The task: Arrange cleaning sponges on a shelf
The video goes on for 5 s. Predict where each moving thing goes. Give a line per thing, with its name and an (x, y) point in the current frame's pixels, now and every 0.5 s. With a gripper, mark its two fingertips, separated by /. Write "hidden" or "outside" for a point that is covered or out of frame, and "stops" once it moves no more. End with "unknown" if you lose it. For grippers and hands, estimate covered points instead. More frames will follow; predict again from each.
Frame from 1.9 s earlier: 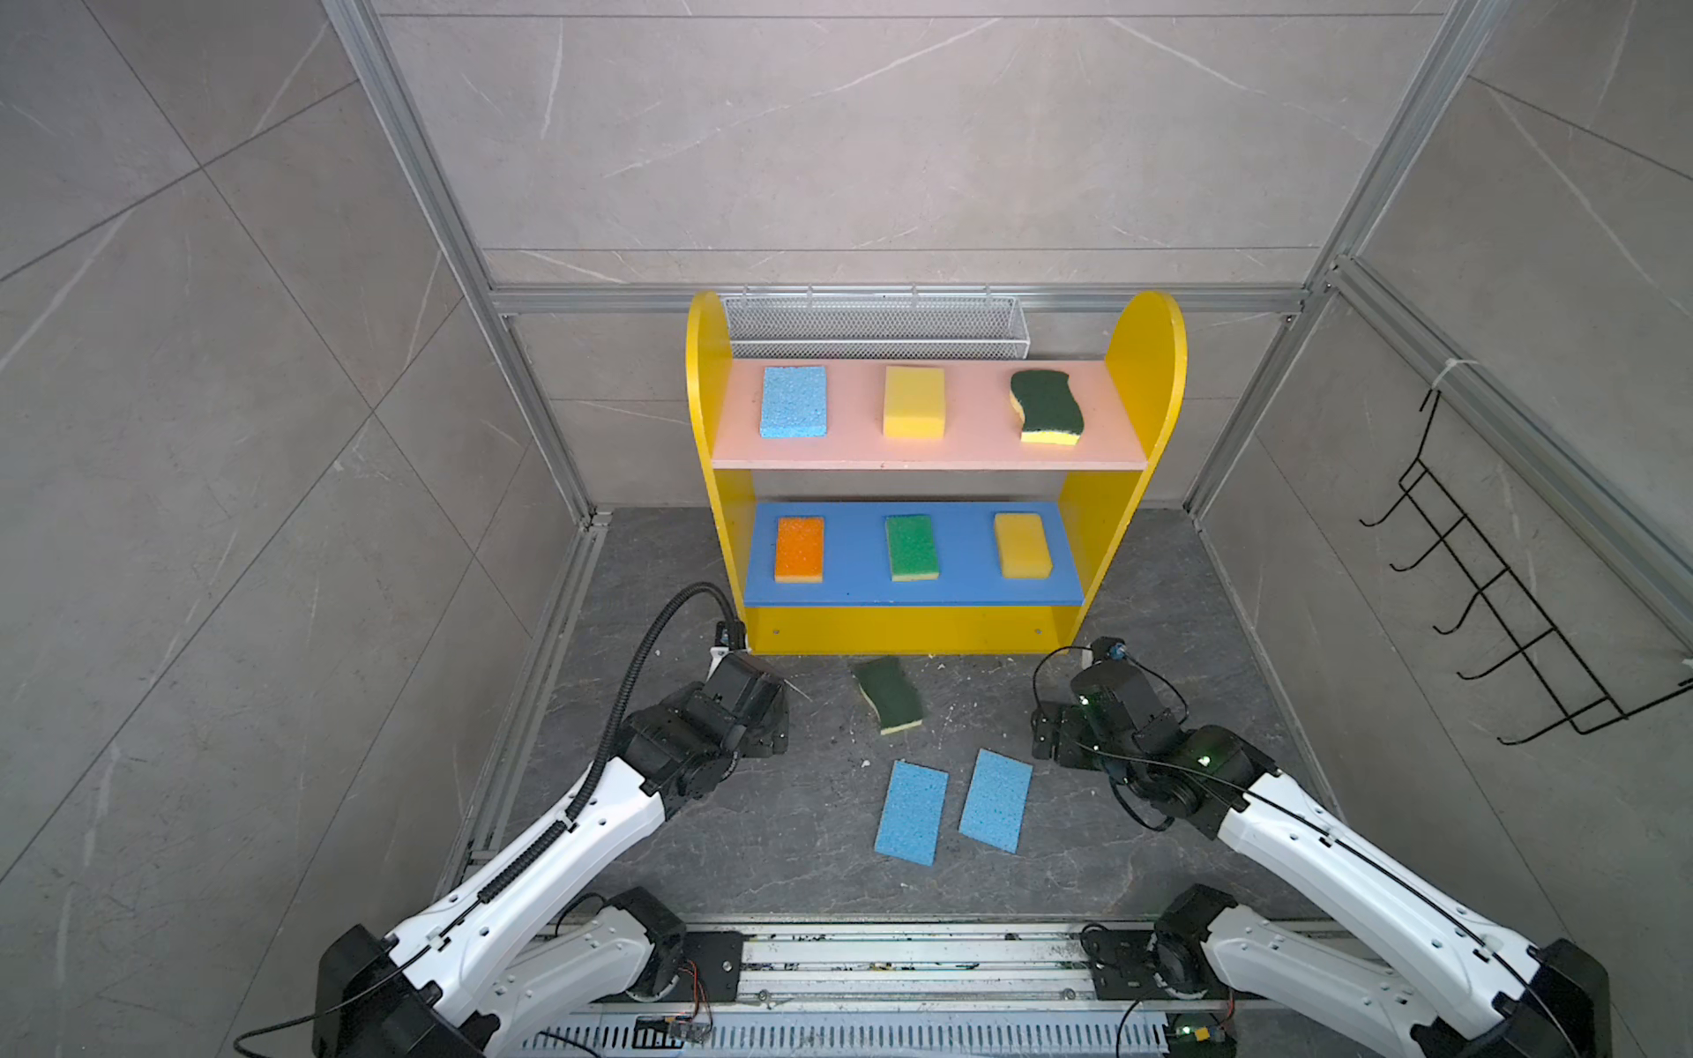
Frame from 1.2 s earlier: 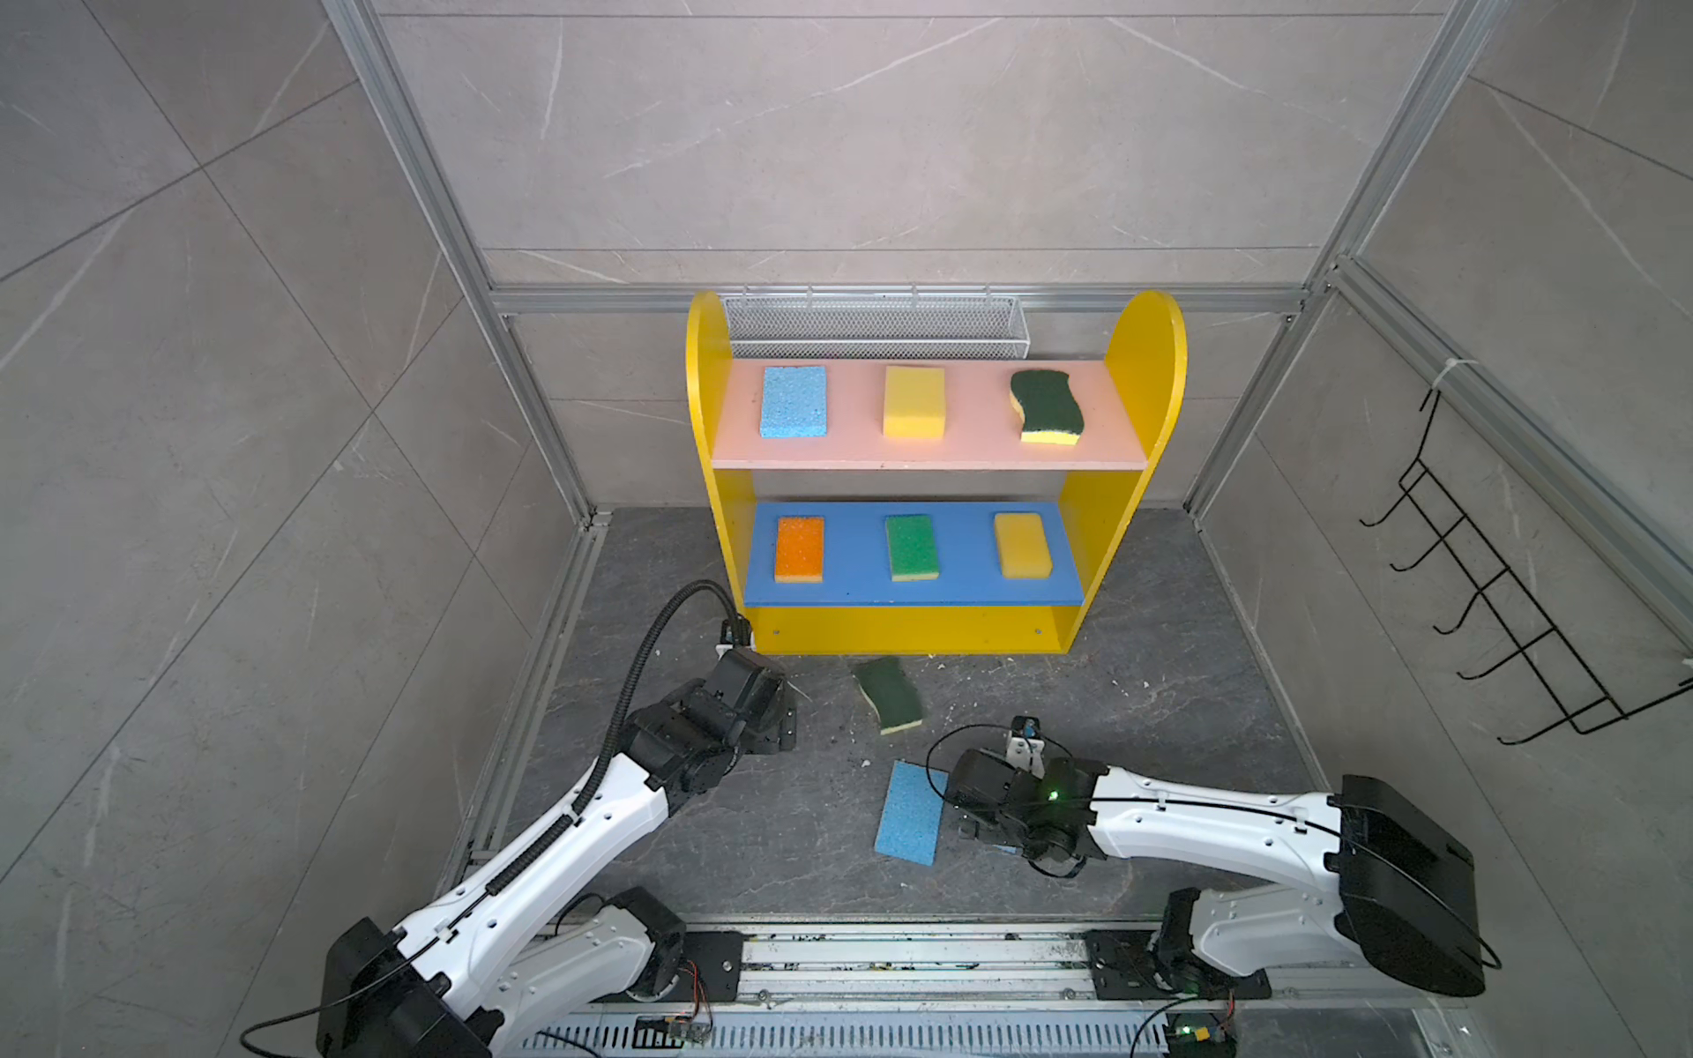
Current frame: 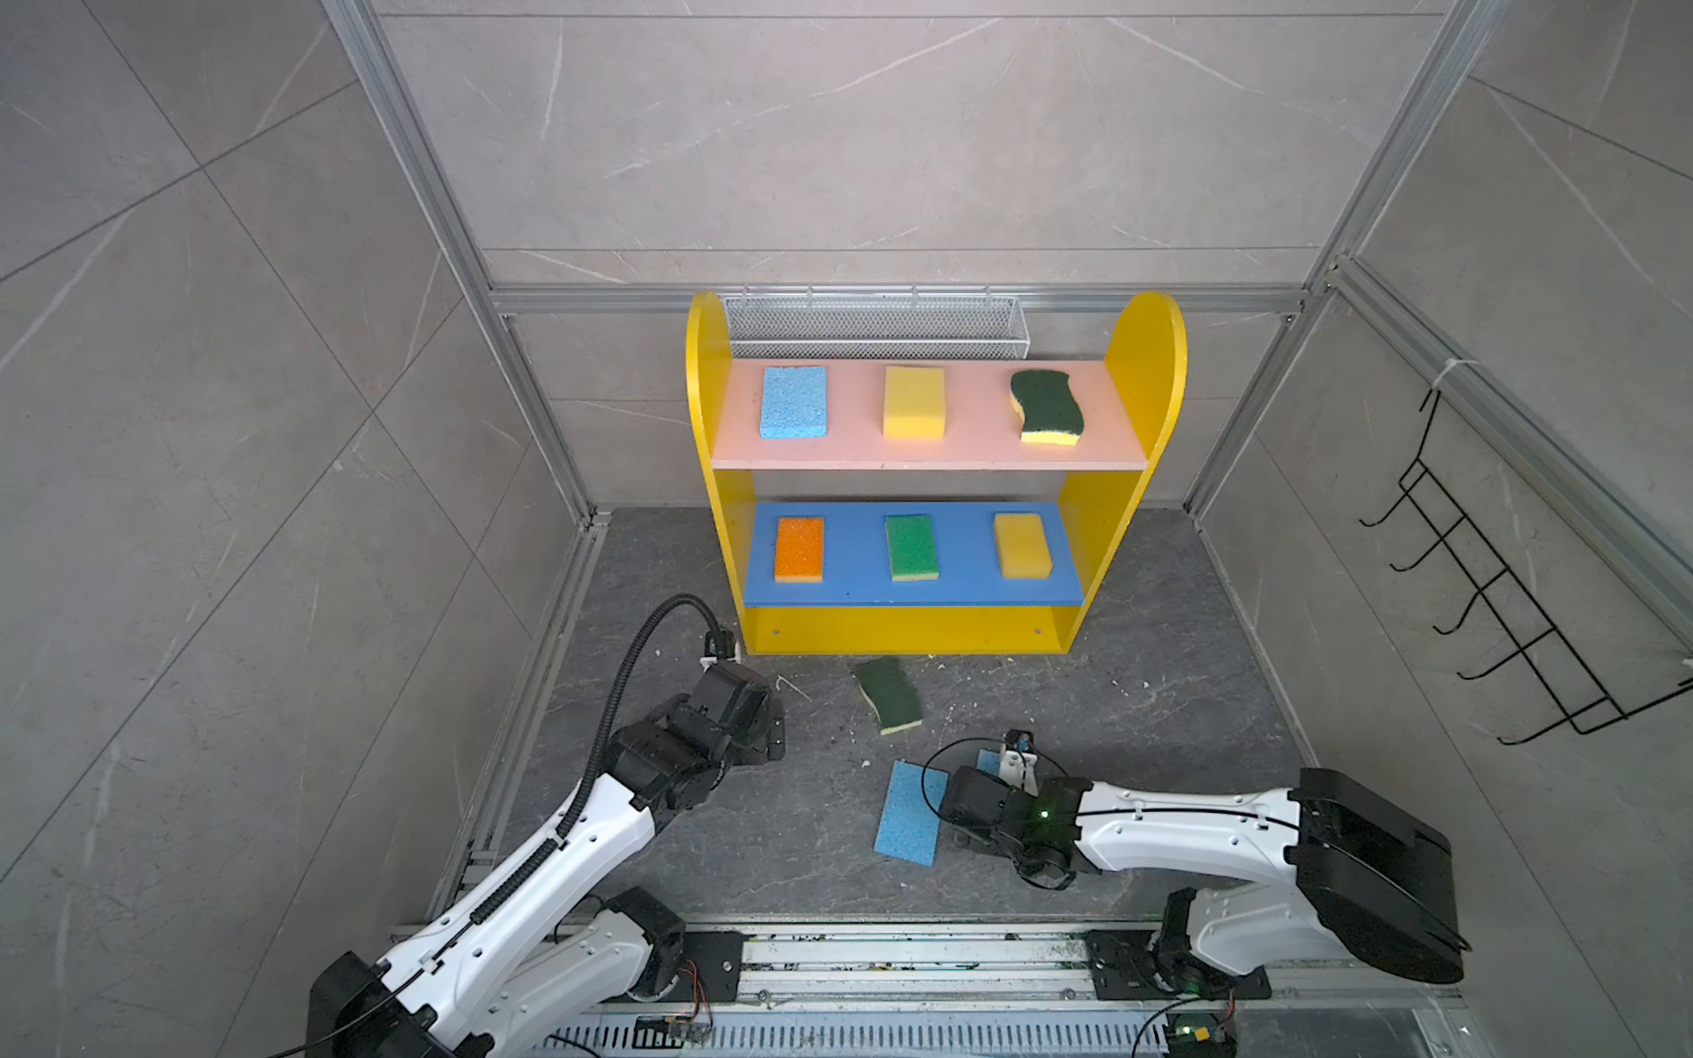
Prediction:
flat blue sponge: (995, 799) (995, 799) (1000, 793) (1005, 786) (1003, 783) (1009, 766) (1006, 704) (1003, 661) hidden hidden hidden
robot's left gripper: (705, 719)/(772, 716) (704, 724)/(769, 716) (706, 733)/(772, 724) (715, 735)/(780, 728) (716, 735)/(780, 727) (720, 730)/(782, 721) (731, 694)/(790, 683) (725, 678)/(784, 668) stops
robot's right gripper: (967, 816)/(1028, 827) (964, 825)/(1026, 826) (959, 834)/(1027, 833) (987, 822)/(1054, 829) (979, 811)/(1042, 814) (991, 801)/(1043, 803) (988, 722)/(1036, 725) (990, 671)/(1035, 674) (998, 645)/(1043, 649) (998, 635)/(1043, 638) (992, 626)/(1044, 629)

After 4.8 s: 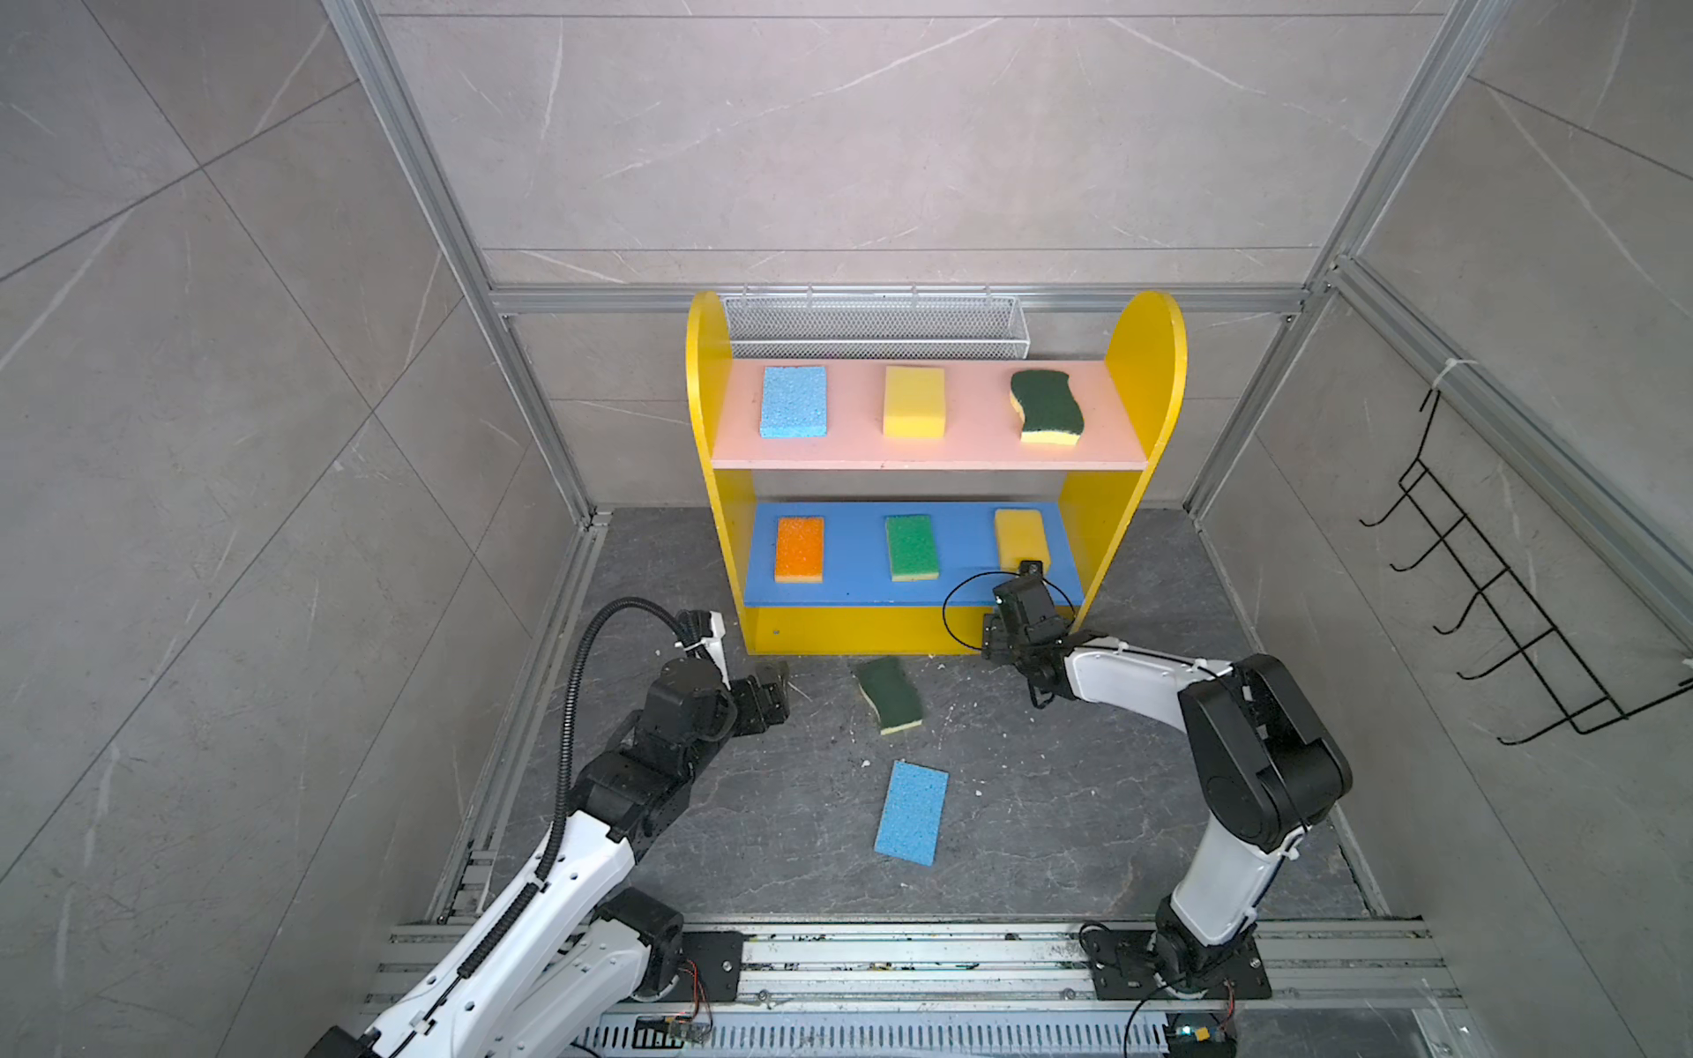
robot's right gripper: (993, 628)/(1043, 631) (998, 632)/(1052, 636) (1018, 670)/(1036, 675) (1015, 693)/(1017, 694) (1019, 686)/(1021, 687) (1018, 670)/(1020, 671) (1029, 670)/(1031, 670) (1027, 668)/(1030, 669) (1025, 665)/(1028, 665) (1012, 664)/(1015, 664) (1014, 673)/(1016, 673)

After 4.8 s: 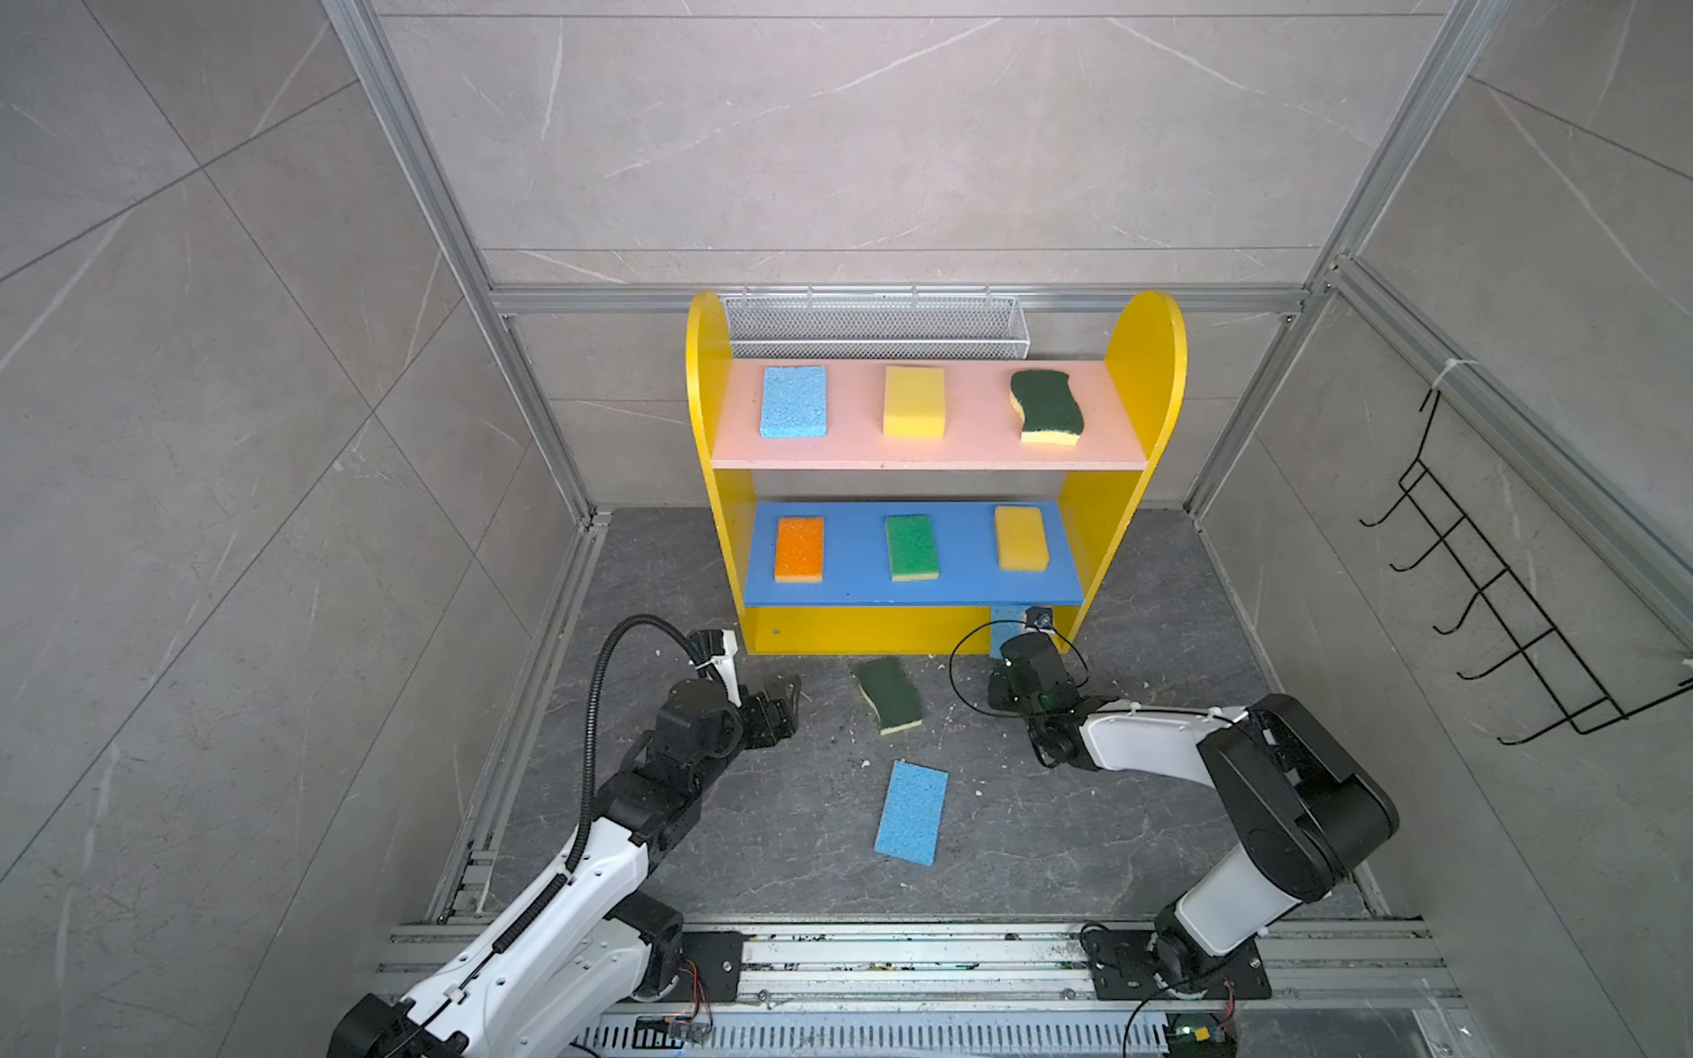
robot's right gripper: (1011, 667)/(1013, 667) (1021, 675)/(1023, 676) (1023, 659)/(1025, 660) (1017, 649)/(1019, 650) (1020, 648)/(1022, 649) (1028, 636)/(1030, 637) (1028, 625)/(1031, 626) (1028, 660)/(1030, 662) (1020, 666)/(1022, 667) (1025, 650)/(1026, 652) (1020, 638)/(1020, 639)

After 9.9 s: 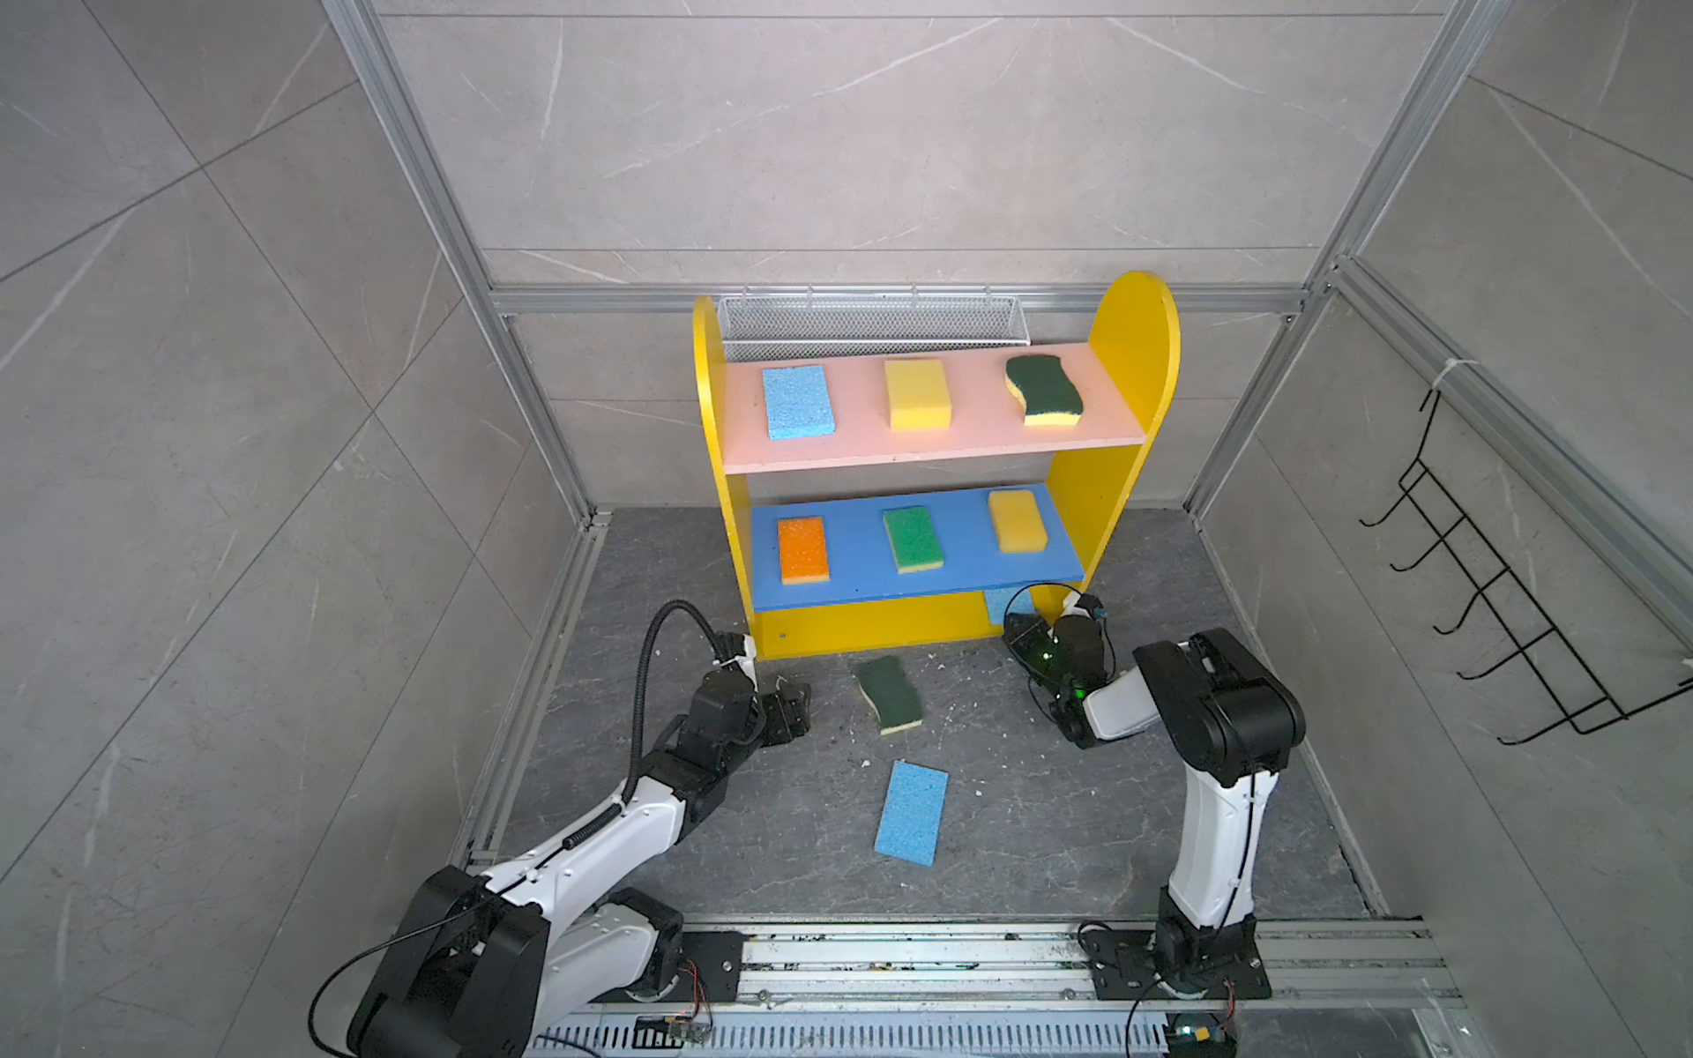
dark green scouring sponge: (889, 693) (889, 693) (889, 693) (889, 693) (889, 693) (891, 691) (900, 679) (910, 667) hidden hidden (910, 611)
robot's left gripper: (761, 698)/(808, 689) (760, 699)/(807, 690) (767, 716)/(824, 712) (829, 721)/(895, 720) (868, 718)/(930, 704) (876, 723)/(928, 712) (900, 701)/(938, 701) (908, 642)/(947, 640) (911, 622)/(949, 619) (896, 611)/(940, 605) (894, 616)/(940, 610)
robot's right gripper: (1008, 616)/(1009, 618) (1028, 624)/(1029, 625) (1060, 660)/(1076, 673) (1084, 700)/(1116, 719) (1095, 715)/(1136, 734) (1099, 719)/(1140, 738) (1105, 722)/(1148, 741) stops

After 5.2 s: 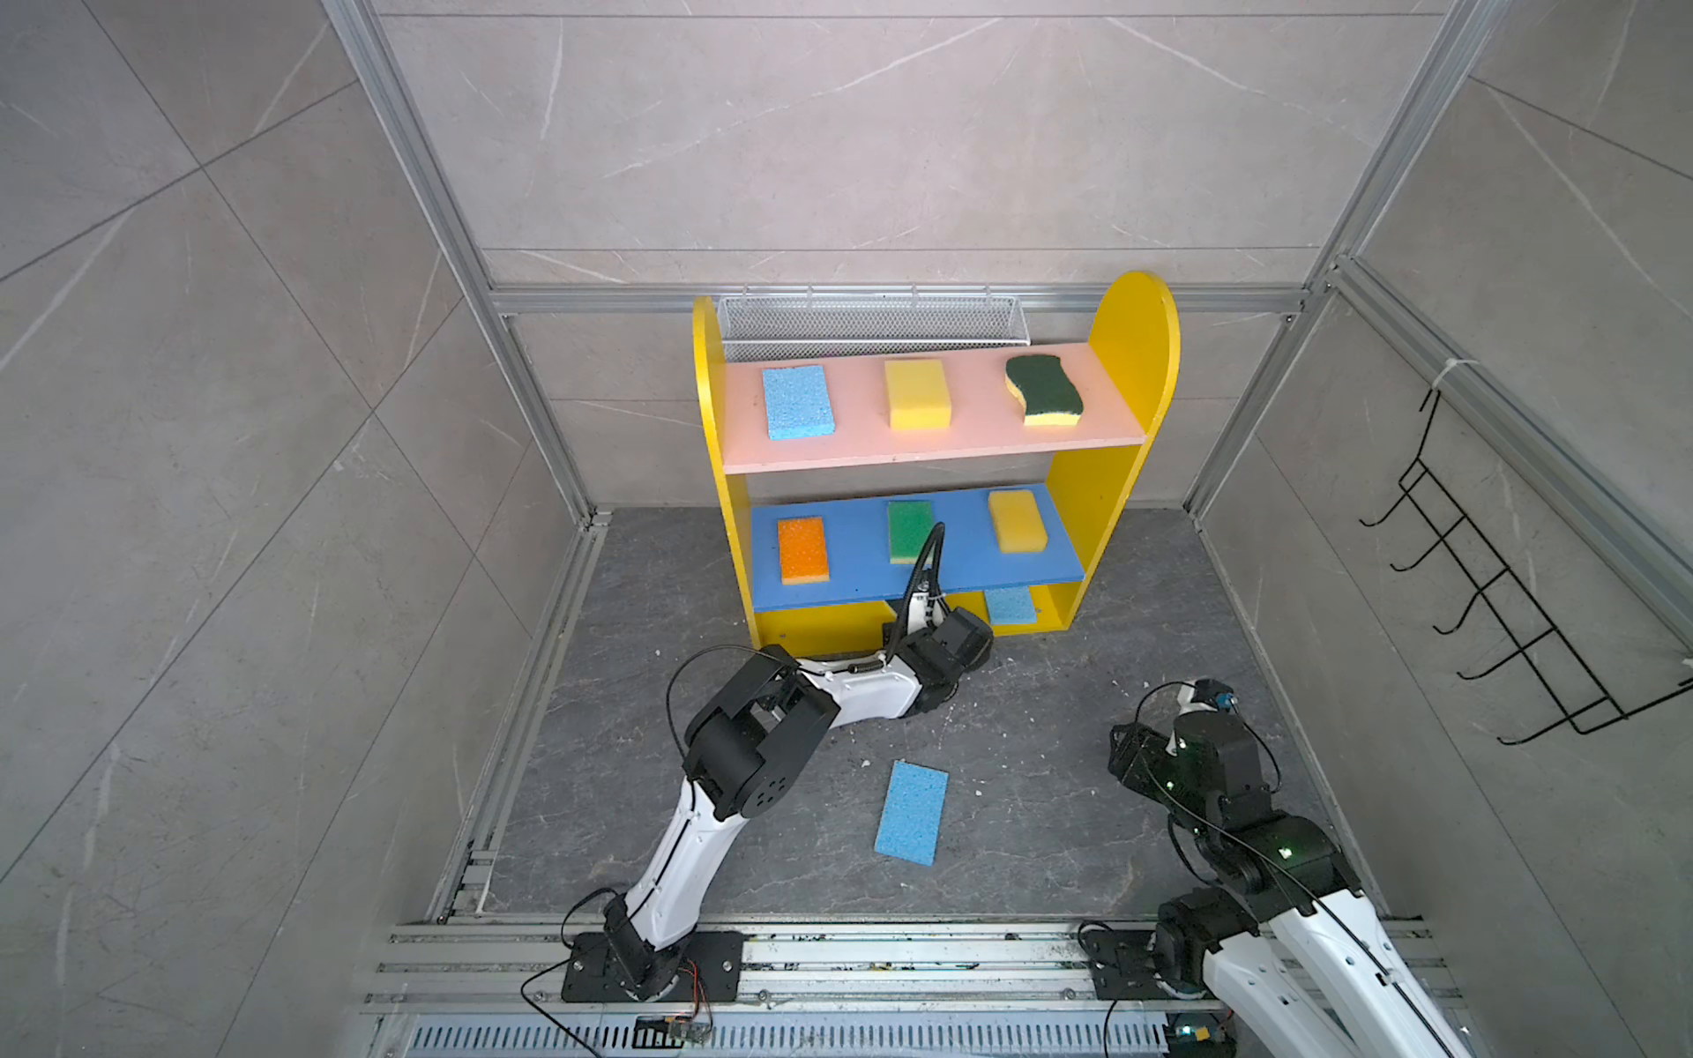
robot's left gripper: (899, 628)/(946, 625) (901, 656)/(929, 655) (896, 653)/(922, 651) (896, 650)/(921, 648) (893, 647)/(917, 644) (890, 643)/(913, 639) (873, 643)/(899, 639) (858, 650)/(891, 648) (804, 677)/(845, 678) (770, 697)/(813, 694) (754, 700)/(796, 694)
robot's right gripper: (1112, 731)/(1154, 751) (1119, 733)/(1151, 749) (1119, 736)/(1152, 751) (1117, 737)/(1147, 751) (1111, 746)/(1140, 759) (1109, 748)/(1137, 761) (1105, 746)/(1134, 759) (1092, 689)/(1129, 703) (1078, 648)/(1119, 660) (1059, 581)/(1101, 589) (1080, 552)/(1130, 563)

